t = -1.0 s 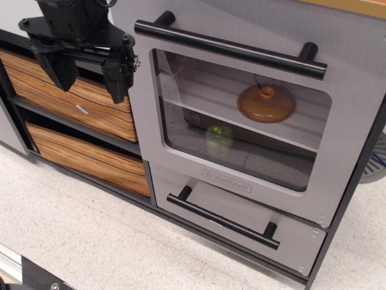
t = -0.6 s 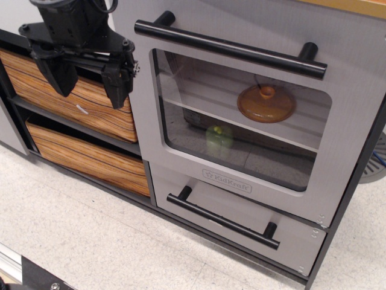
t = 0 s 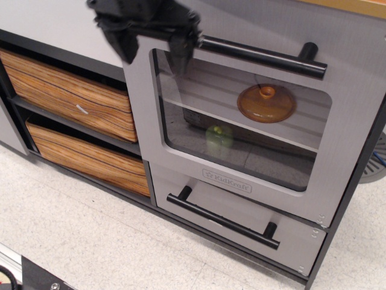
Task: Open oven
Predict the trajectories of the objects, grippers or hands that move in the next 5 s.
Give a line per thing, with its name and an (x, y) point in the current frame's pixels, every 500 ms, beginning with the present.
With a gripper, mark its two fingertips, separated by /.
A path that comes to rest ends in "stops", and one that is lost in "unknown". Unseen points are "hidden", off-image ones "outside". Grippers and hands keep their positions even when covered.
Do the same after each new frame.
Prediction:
grey oven door with black handle: (241, 98) (241, 98) (241, 98) (239, 99) (232, 103) (224, 109) (218, 116) (215, 122) (215, 123) (214, 126) (212, 135)
black robot gripper: (130, 63)/(179, 76) (162, 33)/(213, 42) (186, 25)/(237, 34) (193, 37)/(242, 46) (183, 48)/(233, 59) (143, 43)/(196, 54) (83, 67)/(139, 82) (17, 125)/(64, 143) (0, 134)/(2, 155) (2, 113)/(33, 128) (4, 105)/(53, 116)

